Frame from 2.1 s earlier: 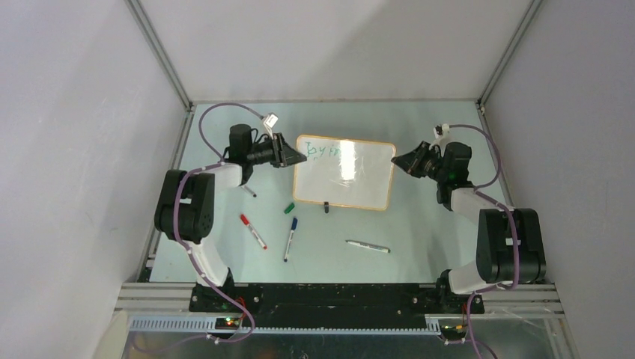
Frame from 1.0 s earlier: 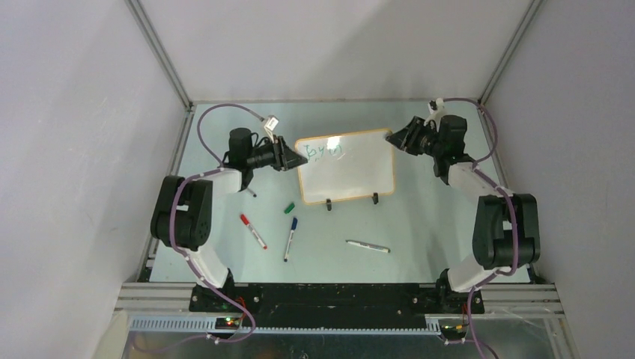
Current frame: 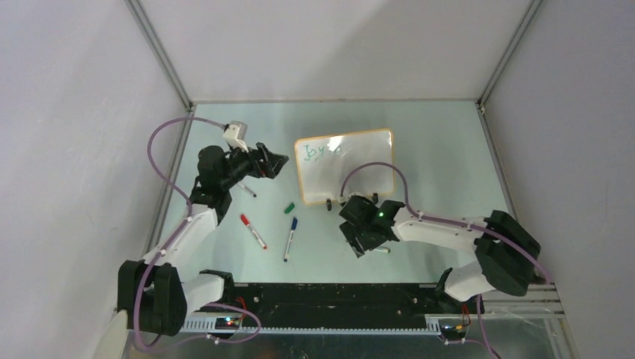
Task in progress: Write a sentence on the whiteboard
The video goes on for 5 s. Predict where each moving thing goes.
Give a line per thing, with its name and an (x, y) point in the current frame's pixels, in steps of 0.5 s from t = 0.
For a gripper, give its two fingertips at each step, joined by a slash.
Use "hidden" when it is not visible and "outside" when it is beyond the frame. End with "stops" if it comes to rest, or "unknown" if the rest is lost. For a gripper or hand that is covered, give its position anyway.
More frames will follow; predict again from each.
uncapped green marker: (368, 246) (367, 246) (364, 246) (357, 232) (350, 216) (343, 212) (338, 213) (325, 200) (322, 191) stops
robot's left gripper: (266, 153)/(286, 157) (255, 154)/(278, 156) (247, 155)/(268, 151) (292, 183)/(304, 183) (325, 192)/(335, 194) (336, 194)/(341, 196) (342, 198)/(342, 198) (319, 181)/(319, 181) (309, 169)/(309, 169) stops
robot's right gripper: (359, 250)/(377, 239) (361, 250)/(371, 244) (362, 246)/(362, 246) (358, 210)/(358, 210) (347, 209)/(347, 209) (340, 209)/(340, 209) (337, 210)/(337, 210) (336, 202)/(346, 193) (321, 192)/(328, 185) (318, 187)/(323, 182) (314, 187)/(319, 183)

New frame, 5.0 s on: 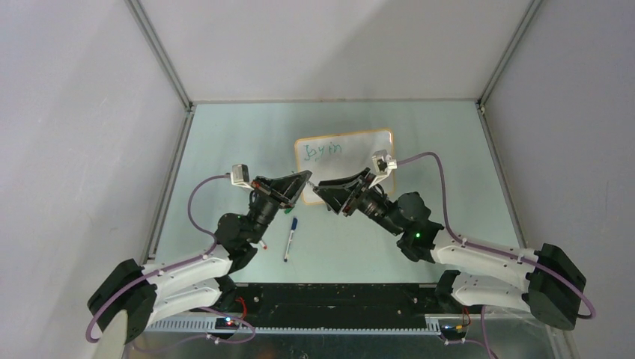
uncapped green marker: (321, 191) (322, 191) (376, 171) (380, 164) (375, 162) (371, 160) (368, 163) (364, 163) (366, 157) (366, 155) hidden
robot's left gripper: (309, 171)/(309, 171) (310, 171)/(309, 170) (275, 164)/(291, 160) (269, 183)/(293, 184) (280, 171)/(298, 173) (289, 167)/(302, 169) (299, 164)/(306, 166) (300, 163)/(302, 163) stops
robot's right gripper: (314, 187)/(319, 183) (314, 187)/(315, 186) (372, 168)/(374, 168) (374, 163)/(375, 163) (370, 159)/(372, 159) (368, 159)/(369, 158) (361, 162)/(362, 162) (357, 161)/(358, 161) (356, 152)/(358, 151) (359, 152)/(361, 152) (360, 147)/(361, 147)

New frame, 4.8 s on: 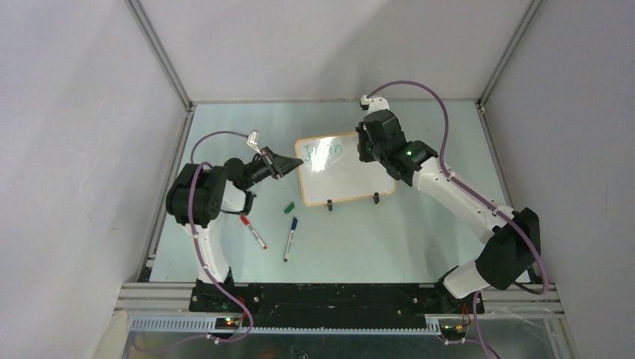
robot's right gripper: (360, 148)/(362, 147) (359, 148)/(361, 148) (359, 149)/(360, 149) (343, 169)/(344, 168) (326, 175)/(328, 174) (320, 180)/(322, 180) stops

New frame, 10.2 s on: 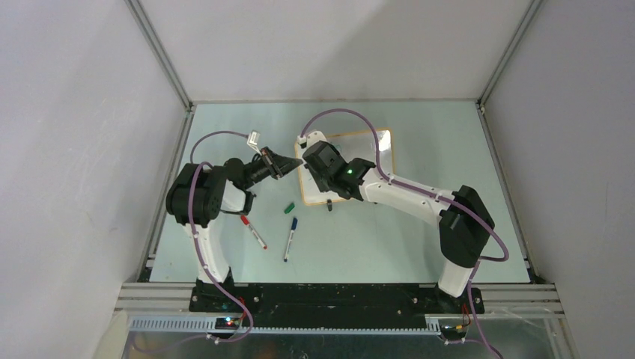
robot's right gripper: (323, 178)/(325, 177) (324, 177)/(325, 176) (325, 175)/(327, 174) (328, 172)/(329, 171) (331, 176)/(332, 175) (331, 176)/(332, 175) (330, 171)/(332, 170) (331, 170)/(332, 170) (334, 171)/(335, 170) (336, 175)/(337, 174) (338, 178)/(339, 178)

